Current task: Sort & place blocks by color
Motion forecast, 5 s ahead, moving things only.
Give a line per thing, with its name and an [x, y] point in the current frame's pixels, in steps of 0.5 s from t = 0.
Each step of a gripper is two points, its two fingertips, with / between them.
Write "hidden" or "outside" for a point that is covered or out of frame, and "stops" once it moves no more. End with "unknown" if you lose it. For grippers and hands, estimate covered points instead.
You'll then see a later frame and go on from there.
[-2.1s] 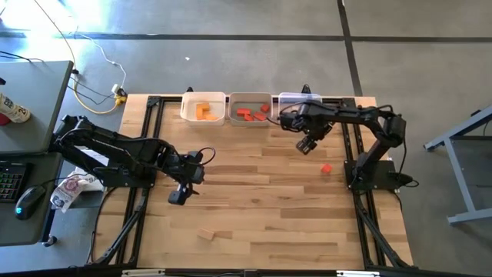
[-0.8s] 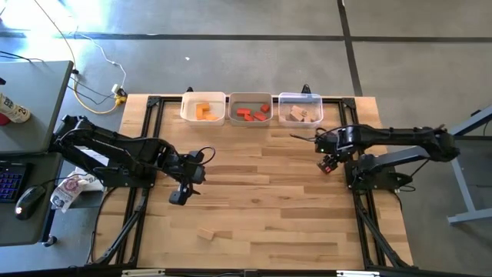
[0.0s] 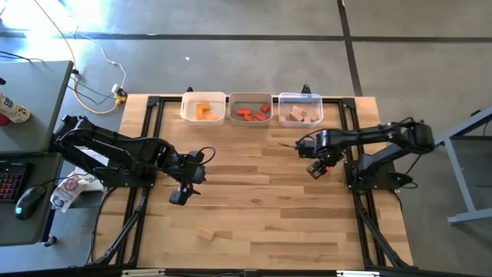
red block: [327, 168] [327, 168] [327, 168] hidden [268, 141] [255, 116] [256, 104] [256, 108] hidden hidden hidden
robot's left gripper: [205, 182]/[200, 194] [205, 182]/[200, 194] [205, 181]/[200, 194] [206, 176]/[203, 189] [206, 176]/[203, 189] [206, 176]/[203, 189] [206, 176]/[203, 189] [205, 176]/[203, 189] [205, 176]/[203, 189] [204, 180]/[201, 193] [200, 190]/[197, 204]
robot's right gripper: [324, 170]/[332, 163] [325, 172]/[332, 165] [326, 172]/[329, 168] [302, 165]/[305, 161] [270, 146]/[273, 142] [254, 121]/[257, 118] [255, 105]/[258, 102] [256, 113]/[259, 110] [254, 115]/[259, 111] [252, 112]/[259, 106] [245, 123]/[252, 116]

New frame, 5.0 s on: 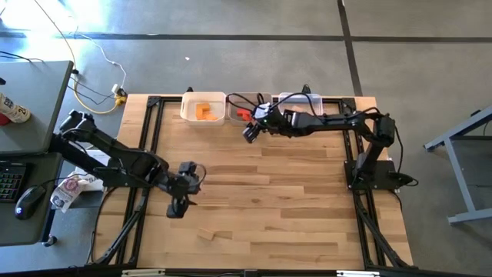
plain wooden block: [205, 234] [205, 234] [205, 234] [205, 234] [205, 234] [205, 234] hidden hidden hidden hidden [252, 172]
robot's left gripper: [200, 190]/[197, 204] [201, 209]/[197, 222] [202, 223]/[199, 236] [205, 229]/[200, 242] [206, 229]/[204, 236] [211, 223]/[209, 229] [222, 203]/[220, 209] [233, 183]/[232, 189] [246, 175]/[246, 181] [254, 170]/[254, 176] [257, 169]/[257, 175]
robot's right gripper: [245, 123]/[252, 116] [244, 124]/[252, 117] [245, 124]/[252, 118] [245, 127]/[253, 120] [242, 138]/[249, 130] [244, 149]/[249, 139] [249, 161]/[253, 150] [254, 180]/[254, 167] [255, 184]/[254, 171] [258, 181]/[257, 168] [259, 176]/[259, 167]

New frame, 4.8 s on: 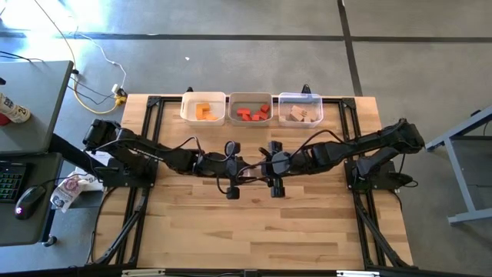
plain wooden block: [251, 173] [254, 170] hidden hidden hidden [294, 118] stops
robot's left gripper: [256, 170]/[256, 176] [257, 166]/[257, 173] [252, 160]/[253, 171] [244, 165]/[243, 176] [233, 167]/[232, 176] [219, 163]/[218, 173] [209, 162]/[207, 172] [204, 161]/[202, 172] [203, 160]/[201, 171] stops
robot's right gripper: [258, 178]/[258, 166] [259, 173]/[259, 167] [269, 158]/[270, 152] [280, 132]/[283, 128] [293, 110]/[297, 108] [293, 109]/[297, 108] [287, 111]/[295, 110] [275, 115]/[284, 111] [277, 125]/[285, 115] [285, 140]/[294, 128] [283, 146]/[291, 135]

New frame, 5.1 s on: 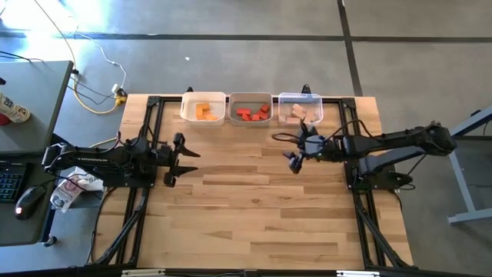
robot's left gripper: [201, 157]/[198, 168] [200, 157]/[198, 168] [201, 158]/[199, 169] [201, 157]/[200, 168] [201, 153]/[201, 164] [196, 149]/[195, 160] [190, 155]/[186, 166] stops
robot's right gripper: [282, 151]/[288, 140] [293, 152]/[295, 140] [305, 151]/[306, 139] stops

